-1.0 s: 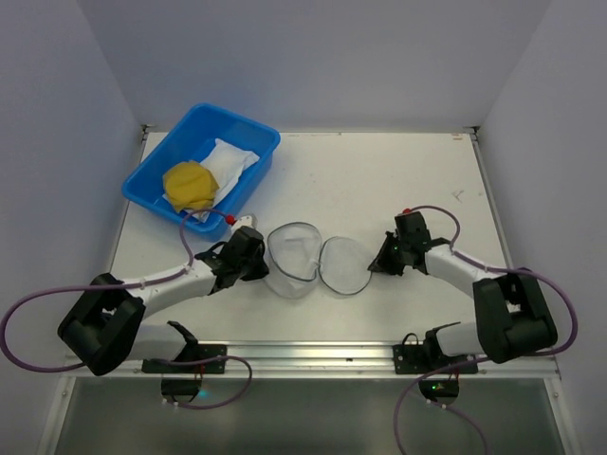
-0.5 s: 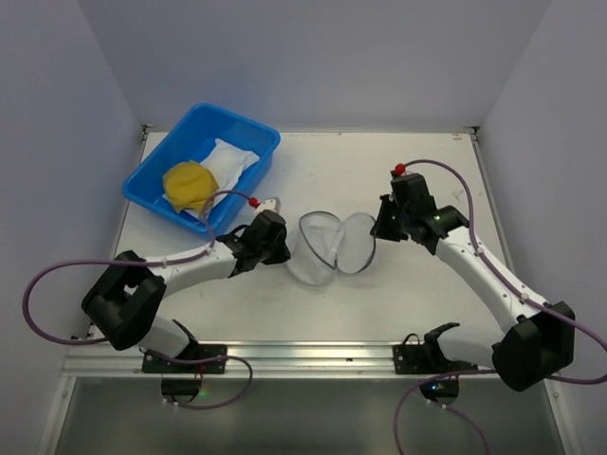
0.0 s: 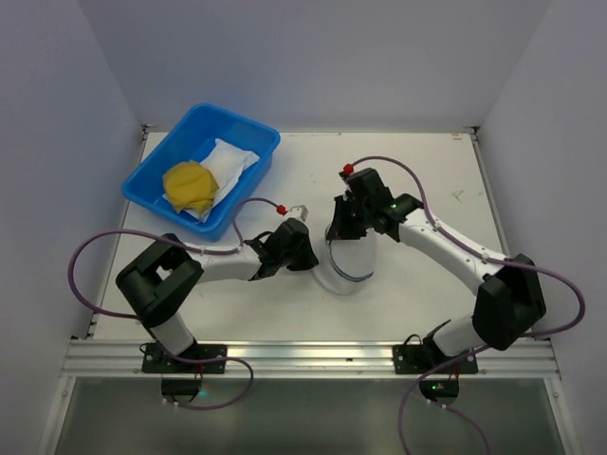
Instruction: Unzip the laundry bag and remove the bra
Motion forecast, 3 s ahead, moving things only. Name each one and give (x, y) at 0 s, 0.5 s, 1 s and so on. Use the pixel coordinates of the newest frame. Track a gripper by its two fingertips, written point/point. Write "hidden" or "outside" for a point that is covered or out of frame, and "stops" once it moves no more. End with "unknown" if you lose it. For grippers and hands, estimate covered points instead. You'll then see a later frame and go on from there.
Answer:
robot's left gripper: (316, 261)/(317, 261) (310, 267)/(315, 266) (281, 263)/(304, 259) (247, 233)/(275, 225) (164, 209)/(199, 198) (114, 239)/(151, 226) (122, 246)/(159, 233)
robot's right gripper: (329, 236)/(329, 236) (317, 260)/(317, 260) (313, 246)/(336, 249) (340, 214)/(372, 215) (438, 196)/(476, 206) (464, 233)/(505, 239) (458, 242)/(498, 246)

